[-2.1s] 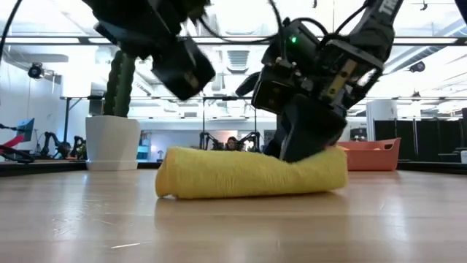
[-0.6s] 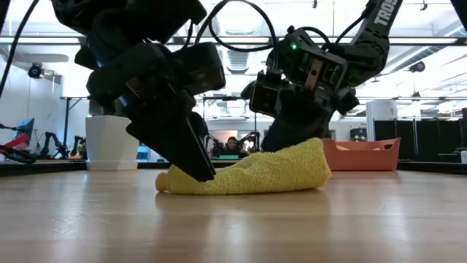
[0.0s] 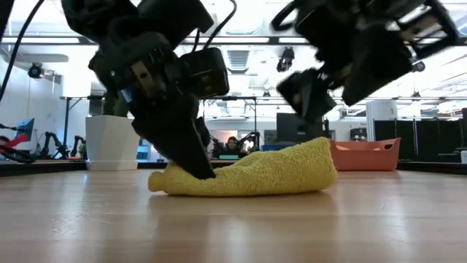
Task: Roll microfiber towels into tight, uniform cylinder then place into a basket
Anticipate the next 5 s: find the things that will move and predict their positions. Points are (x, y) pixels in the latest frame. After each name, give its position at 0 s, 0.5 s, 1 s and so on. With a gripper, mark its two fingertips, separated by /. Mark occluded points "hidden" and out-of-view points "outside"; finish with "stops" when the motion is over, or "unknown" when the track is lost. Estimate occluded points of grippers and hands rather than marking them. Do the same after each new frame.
yellow microfiber towel: (247, 171) (259, 164) (259, 163) (259, 163) (256, 164) (261, 167) (268, 168) (258, 162) (252, 163) (263, 163) (264, 163)
robot's left gripper: (211, 180)/(211, 180) (229, 146)/(229, 146) (229, 145)/(229, 145) (233, 145)/(233, 145) (230, 144)/(230, 144) (213, 155)/(212, 146) (216, 73)/(210, 50) (225, 88)/(219, 70) (254, 91)/(249, 74) (248, 153)/(247, 146) (248, 144)/(248, 137)
robot's right gripper: (343, 104)/(308, 122) (356, 124)/(313, 116) (306, 148)/(283, 137) (301, 180)/(283, 169) (279, 159)/(276, 159) (286, 157)/(285, 157) (299, 168)/(298, 169) (275, 162)/(274, 163) (270, 168)/(270, 169) (261, 159)/(261, 160) (269, 164)/(269, 165)

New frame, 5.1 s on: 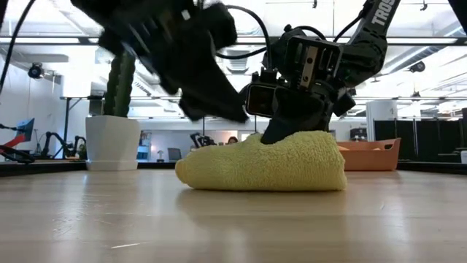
yellow microfiber towel: (264, 164) (264, 162) (261, 163) (257, 163) (254, 164) (248, 165) (246, 165) (243, 163) (238, 161) (240, 164) (241, 167)
robot's left gripper: (247, 124)/(246, 114) (226, 133)/(218, 128) (228, 137)/(216, 125) (220, 170)/(209, 161) (201, 170)/(201, 169) (197, 166)/(197, 166) (188, 185)/(188, 185) (191, 158)/(191, 157) (194, 154)/(194, 154) (195, 156)/(195, 156) (193, 164)/(193, 164)
robot's right gripper: (269, 164)/(269, 165) (275, 158)/(275, 159) (279, 156)/(279, 157) (278, 153)/(278, 154) (271, 153)/(271, 154) (286, 109)/(281, 117) (343, 123)/(308, 122) (336, 155)/(309, 143) (310, 158)/(289, 145) (306, 89)/(293, 95) (292, 144)/(286, 168)

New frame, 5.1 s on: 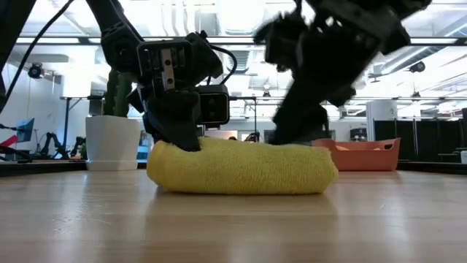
yellow microfiber towel: (242, 167) (240, 167) (239, 167) (237, 167) (271, 152) (306, 137) (340, 123) (358, 131) (362, 139) (362, 144) (363, 149)
robot's left gripper: (191, 166)/(191, 166) (192, 168)/(192, 167) (193, 170)/(193, 168) (193, 169)/(193, 166) (191, 152)/(190, 145) (178, 134)/(177, 123) (175, 114)/(174, 102) (188, 90)/(188, 81) (190, 90)/(190, 80) stops
robot's right gripper: (278, 129)/(271, 155) (247, 191)/(241, 187) (240, 217)/(236, 208) (246, 214)/(245, 213) (286, 198)/(285, 198) (307, 159)/(306, 159) (337, 134)/(337, 134) (361, 140)/(360, 140) (363, 149)/(361, 148) (355, 157)/(353, 156) (355, 156)/(354, 155)

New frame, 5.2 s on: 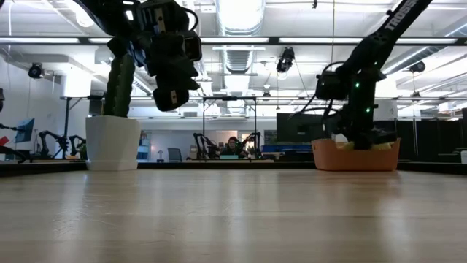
robot's left gripper: (196, 86)/(196, 77) (196, 85)/(196, 76) (196, 86)/(196, 76) (196, 86)/(196, 77) (195, 83)/(194, 73) (195, 83)/(194, 73) (194, 81)/(193, 72) (194, 81)/(193, 72) (194, 81)/(193, 71) (194, 81)/(193, 71) (192, 78)/(191, 68)
robot's right gripper: (357, 160)/(356, 160) (354, 166)/(353, 165) (353, 168)/(351, 165) (351, 162)/(346, 157) (347, 159)/(345, 154) (348, 164)/(346, 158) (338, 147)/(339, 141) (361, 163)/(360, 158) (351, 141)/(354, 138) (355, 132)/(356, 132) (362, 154)/(362, 154)

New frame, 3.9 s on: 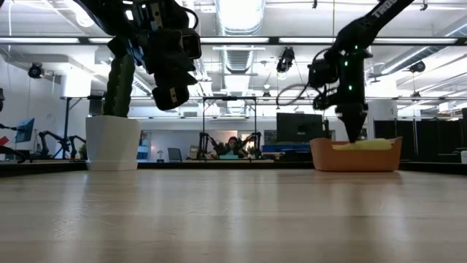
robot's left gripper: (194, 81)/(193, 72) (194, 81)/(193, 71) (193, 79)/(191, 69) (192, 77)/(191, 66) (193, 77)/(192, 67) (192, 75)/(191, 65) (191, 71)/(190, 60) (193, 46)/(193, 39) (155, 51)/(155, 44) (133, 73)/(134, 65) (116, 84)/(117, 76)
robot's right gripper: (354, 146)/(356, 143) (352, 130)/(354, 131) (363, 155)/(363, 155) (358, 147)/(359, 147) (357, 153)/(357, 153) (369, 165)/(369, 165) (352, 143)/(352, 143) (342, 102)/(342, 102) (366, 98)/(366, 99) (374, 110)/(374, 110) (360, 91)/(360, 91)

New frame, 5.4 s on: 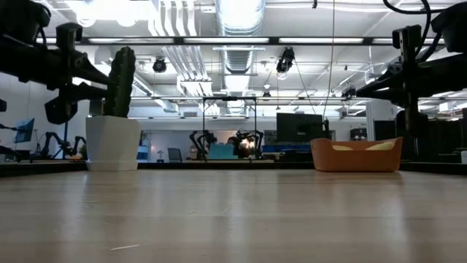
robot's left gripper: (115, 99)/(117, 92) (123, 90)/(124, 86) (130, 86)/(130, 86) (130, 110)/(130, 110) (126, 131)/(126, 131) (121, 131)/(121, 131) (124, 73)/(124, 73) (121, 58)/(121, 58) stops
robot's right gripper: (355, 95)/(355, 96) (358, 94)/(358, 94) (359, 75)/(359, 76) (366, 97)/(366, 97) (366, 101)/(366, 101) (366, 100)/(366, 100) (368, 67)/(368, 67) stops

